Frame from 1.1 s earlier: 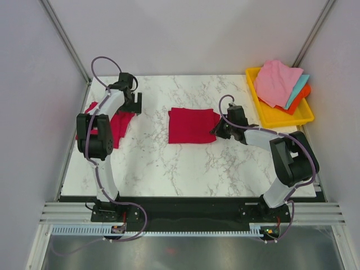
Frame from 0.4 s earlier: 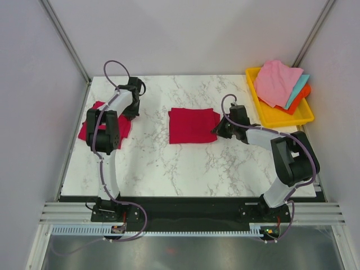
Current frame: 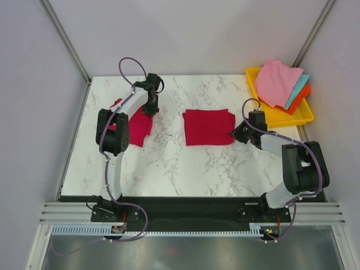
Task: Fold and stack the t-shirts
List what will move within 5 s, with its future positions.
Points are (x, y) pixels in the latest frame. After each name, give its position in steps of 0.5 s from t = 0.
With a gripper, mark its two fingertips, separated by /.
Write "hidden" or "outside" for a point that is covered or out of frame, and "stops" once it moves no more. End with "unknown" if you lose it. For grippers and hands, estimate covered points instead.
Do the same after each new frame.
folded red t-shirt: (129, 122) (138, 121) stops
folded red t-shirt: (209, 127) (213, 127) (213, 127) (212, 127) (212, 127) (210, 128) (201, 134) (167, 130) (136, 127) (131, 123) (131, 120)
robot's left gripper: (152, 117)/(152, 117) (163, 115)/(180, 115) (174, 119)/(190, 116) (181, 121)/(195, 118) (184, 118)/(194, 115) (191, 117)/(191, 117) (179, 122)/(179, 122) (150, 113)/(150, 113) (114, 110)/(114, 110) (111, 103)/(111, 103) (111, 94)/(118, 89)
robot's right gripper: (230, 134)/(230, 134) (234, 123)/(245, 132) (230, 119)/(241, 126) (230, 116)/(238, 121) (229, 118)/(234, 120) (227, 120)/(227, 120) (213, 119)/(213, 119) (186, 126)/(186, 126) (148, 130)/(148, 130) (144, 126)/(144, 126) (152, 114)/(160, 113)

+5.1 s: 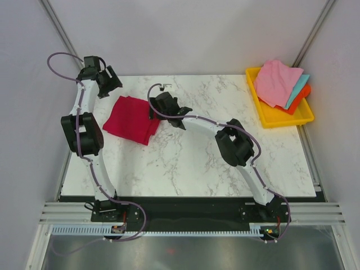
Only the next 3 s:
folded red t-shirt: (138, 121) (138, 121) (138, 121) (138, 121) (108, 126) (101, 127) (101, 127)
folded red t-shirt: (132, 120) (132, 120) (132, 120) (132, 120) (104, 126) (98, 128) (98, 128)
robot's left gripper: (110, 94)/(121, 87) (113, 100)/(126, 92) (161, 106)/(173, 104) (167, 116)/(178, 113) (135, 116)/(145, 109) (155, 120)/(170, 115) (146, 134)/(160, 130)
robot's right gripper: (151, 113)/(166, 112) (169, 119)/(183, 118) (195, 133)/(207, 133) (195, 131)/(206, 131) (195, 129)/(208, 130) (210, 121)/(228, 123) (239, 122)/(258, 130)

